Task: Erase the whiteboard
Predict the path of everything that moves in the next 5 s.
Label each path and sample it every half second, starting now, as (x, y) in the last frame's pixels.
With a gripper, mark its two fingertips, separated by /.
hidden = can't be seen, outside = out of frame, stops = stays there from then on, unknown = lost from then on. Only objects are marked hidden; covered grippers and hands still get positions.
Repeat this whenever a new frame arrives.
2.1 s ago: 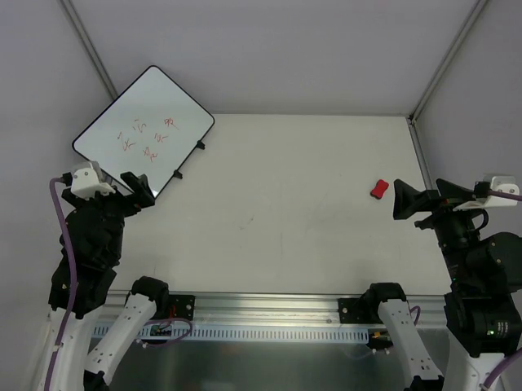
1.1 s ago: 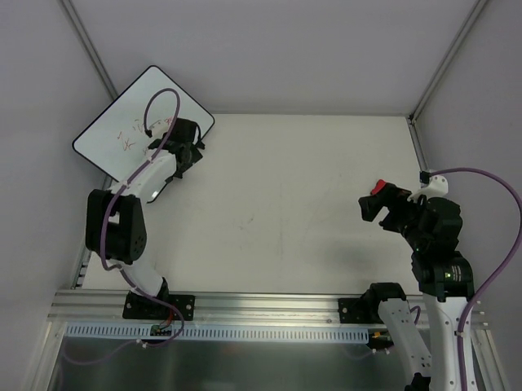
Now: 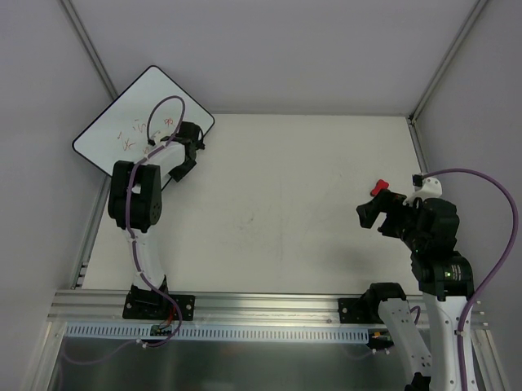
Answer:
whiteboard: (147, 133) (148, 132) (175, 143) (220, 164) (246, 179) (255, 184) stops
red eraser: (379, 189) (379, 189) (379, 189) (379, 189) (379, 189) (379, 189) (379, 189) (379, 189) (378, 187) (365, 180) hidden
robot's left gripper: (177, 177)/(184, 170) (178, 176)/(180, 175) (196, 189)/(198, 188) (228, 222)/(231, 221) (251, 243)/(254, 242) (250, 244)/(277, 246) (221, 177)/(251, 175) (165, 177)/(194, 168) (161, 186)/(190, 176) (170, 184)/(195, 177) (177, 182)/(195, 177)
robot's right gripper: (359, 208)/(387, 214) (359, 209)/(387, 215) (360, 209)/(388, 215) (367, 211)/(395, 223) (378, 214)/(404, 231) (379, 210)/(405, 227) (379, 182)/(397, 195) (375, 184)/(387, 191) (378, 185)/(384, 190) (346, 169)/(353, 170) (281, 174)/(288, 173)

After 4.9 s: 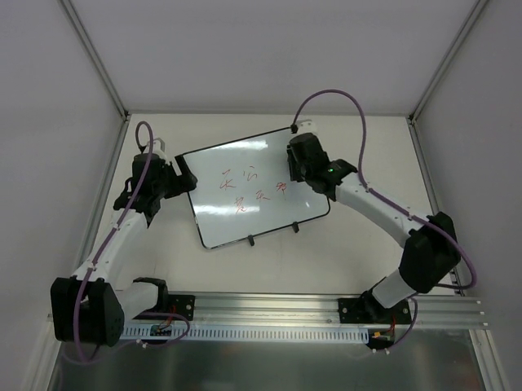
robot's left gripper: (174, 184)/(195, 177) (186, 180)/(195, 177) (188, 179)/(195, 178) (187, 183)/(194, 182) (188, 184)/(194, 183) (187, 185)/(193, 185) (187, 185)/(192, 185) stops
robot's right gripper: (295, 168)/(302, 167) (267, 176)/(274, 174) (252, 189)/(259, 186) (245, 203)/(252, 201) (300, 185)/(307, 184) (243, 197)/(250, 194) (267, 186)/(274, 184) (233, 209)/(239, 205) (260, 202)/(266, 199) (272, 163)/(279, 162) (215, 186)/(221, 183)

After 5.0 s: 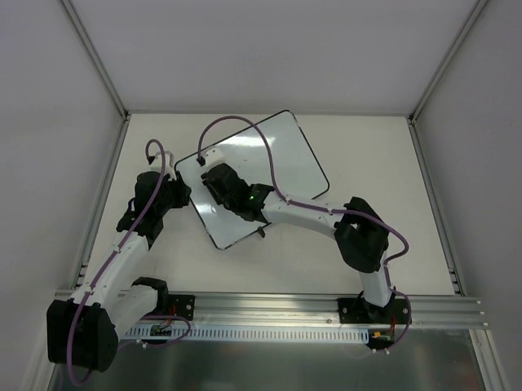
robot's left gripper: (187, 189)/(190, 188) (188, 187)/(191, 187) (189, 188)/(191, 188) (189, 189)/(190, 189) (189, 188)/(190, 188) (189, 188)/(190, 189) (189, 188)/(190, 188) (189, 188)/(190, 188) (189, 188)/(190, 188) (181, 195)/(206, 196) (148, 160)/(181, 159)
robot's right gripper: (215, 186)/(221, 183) (248, 169)/(254, 167) (235, 166)/(242, 163) (216, 180)/(223, 176) (283, 160)/(290, 159) (266, 191)/(273, 189) (255, 199)/(261, 196) (372, 181)/(378, 183) (374, 195)/(383, 200) (374, 189)/(398, 203) (410, 148)/(445, 162)

